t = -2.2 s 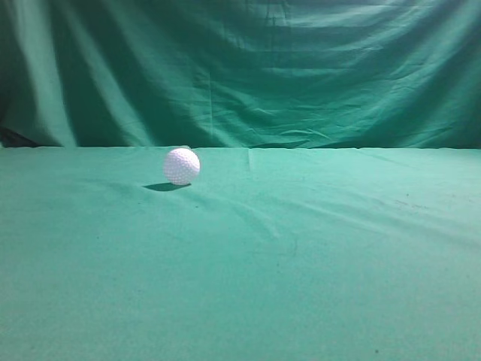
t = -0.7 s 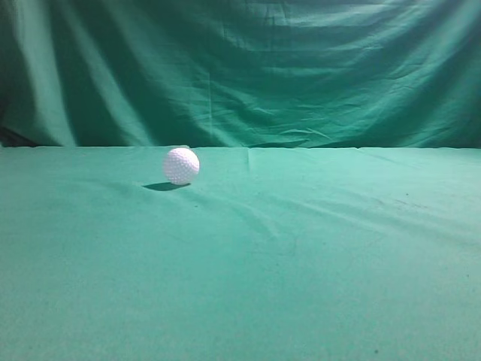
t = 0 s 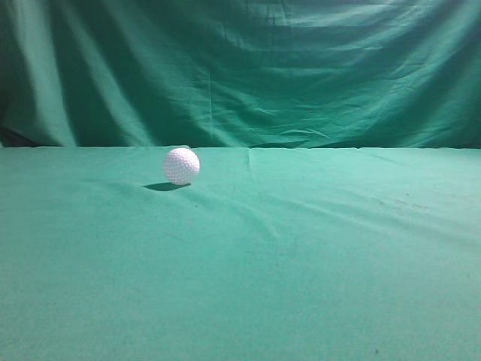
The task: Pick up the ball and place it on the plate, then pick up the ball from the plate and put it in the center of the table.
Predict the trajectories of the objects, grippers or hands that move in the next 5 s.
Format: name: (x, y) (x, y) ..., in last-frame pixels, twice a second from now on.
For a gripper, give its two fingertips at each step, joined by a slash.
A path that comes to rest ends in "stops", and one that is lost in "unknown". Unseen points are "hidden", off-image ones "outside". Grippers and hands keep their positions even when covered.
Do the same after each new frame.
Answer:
white dimpled ball: (181, 166) (181, 166) (181, 166) (181, 166) (181, 166) (176, 166) (175, 160) (138, 81) hidden hidden hidden
left gripper: outside outside outside (149, 83)/(157, 81) (171, 130)/(193, 129) (155, 169)/(190, 172) (157, 176)/(190, 179) (121, 96)/(154, 99) outside outside outside

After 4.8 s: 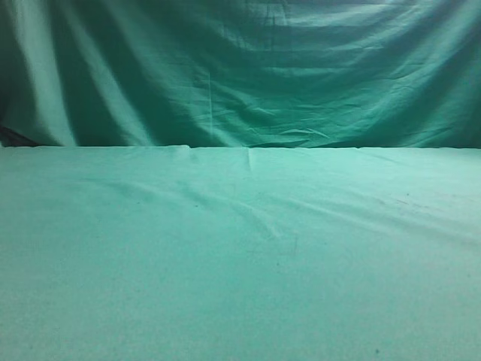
white dimpled ball: hidden hidden hidden (52, 173) (151, 181) (234, 193) (285, 206) (291, 207) (284, 205) stops

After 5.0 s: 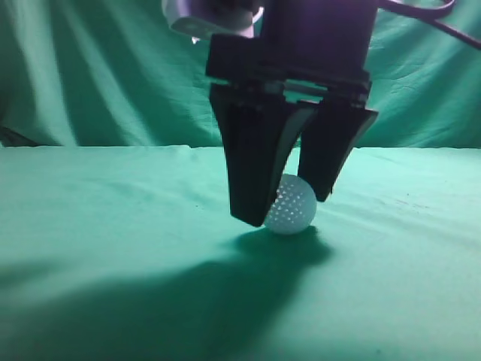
white dimpled ball: (286, 204) (265, 179) (153, 59) (128, 148) (118, 171) (109, 175) (100, 180) stops
right gripper: (248, 221)/(316, 199) (243, 201)/(286, 189) (129, 68)/(171, 72) (105, 160)/(148, 157) outside outside outside outside outside outside outside

